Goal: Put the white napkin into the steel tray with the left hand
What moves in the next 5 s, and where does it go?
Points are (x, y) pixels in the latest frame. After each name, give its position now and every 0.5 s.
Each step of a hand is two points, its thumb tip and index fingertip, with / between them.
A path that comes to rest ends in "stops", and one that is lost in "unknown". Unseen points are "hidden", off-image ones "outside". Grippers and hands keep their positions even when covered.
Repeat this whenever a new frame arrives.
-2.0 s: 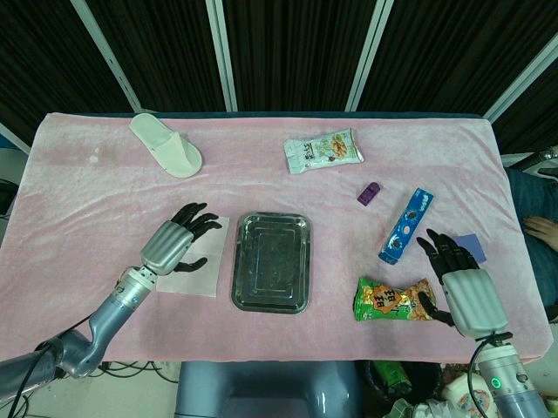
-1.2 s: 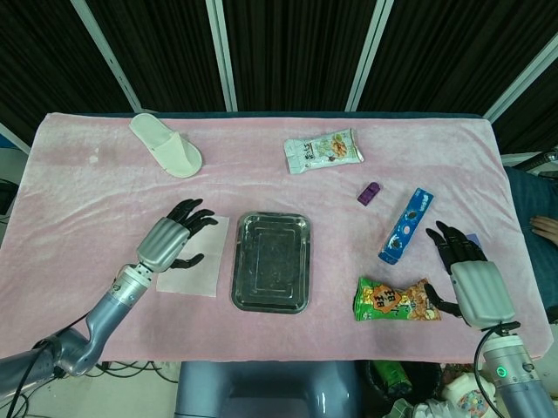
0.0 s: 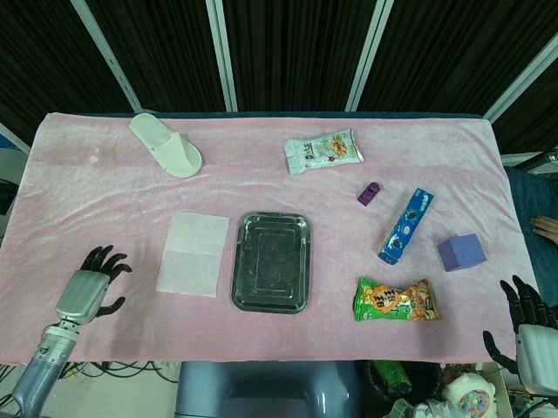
white napkin: (194, 253) (194, 253) (194, 253) (194, 253) (193, 252) (192, 251) (190, 253) (190, 251) (196, 246) (201, 233) (214, 222)
left robot hand: (124, 298)/(132, 271) (159, 288)/(166, 263) (170, 294)/(179, 270) (170, 295)/(178, 271) (166, 291)/(174, 269) (161, 287)/(167, 271) (156, 285)/(159, 277) (154, 282)/(155, 280) (160, 280)/(161, 277) (168, 261)/(169, 259) (193, 258)/(194, 255)

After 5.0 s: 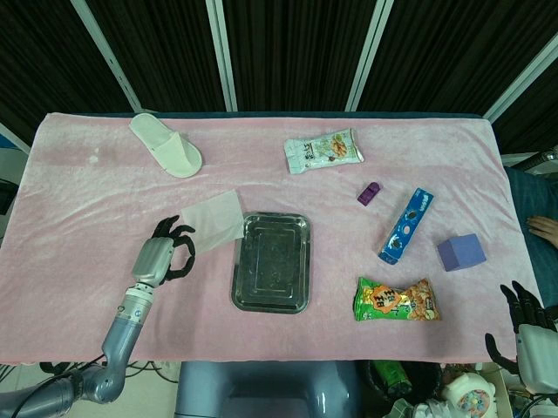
white napkin: (214, 222) (233, 233) (237, 238) (251, 252) (265, 271) (272, 273) (269, 269) (277, 266) (286, 264) stops
left robot hand: (193, 258)/(194, 255) (213, 268)/(214, 266) (216, 276)/(219, 274) (219, 282)/(221, 280) (222, 282)/(225, 280) (229, 282)/(231, 279) (225, 282)/(227, 279) (237, 284)/(239, 281) (249, 289)/(251, 285) (256, 296)/(260, 283) (261, 309)/(271, 271)

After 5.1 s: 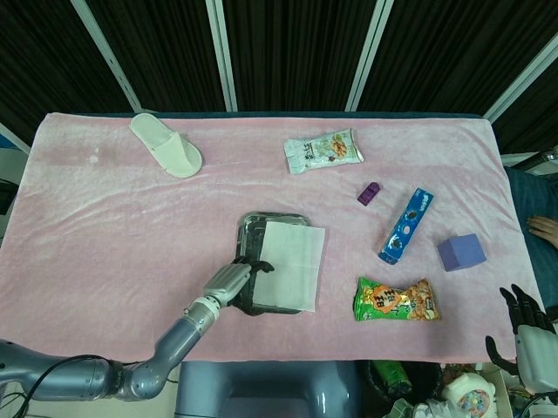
white napkin: (289, 266) (289, 266) (289, 266) (289, 266) (288, 265) (285, 261) (281, 260) stops
left robot hand: (262, 312)/(274, 269) (258, 278)/(274, 245) (272, 279)/(289, 254) (280, 283)/(298, 259) (280, 284)/(296, 264) (277, 279)/(292, 261) (270, 276)/(285, 259) stops

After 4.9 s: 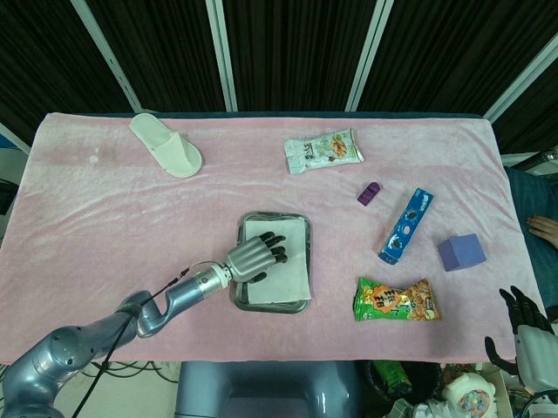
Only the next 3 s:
left robot hand: (266, 274)/(284, 261) (266, 280)/(289, 266) (263, 276)/(285, 262) (262, 276)/(283, 263) (260, 275)/(281, 262) (260, 275)/(282, 262) (256, 263)/(282, 246)

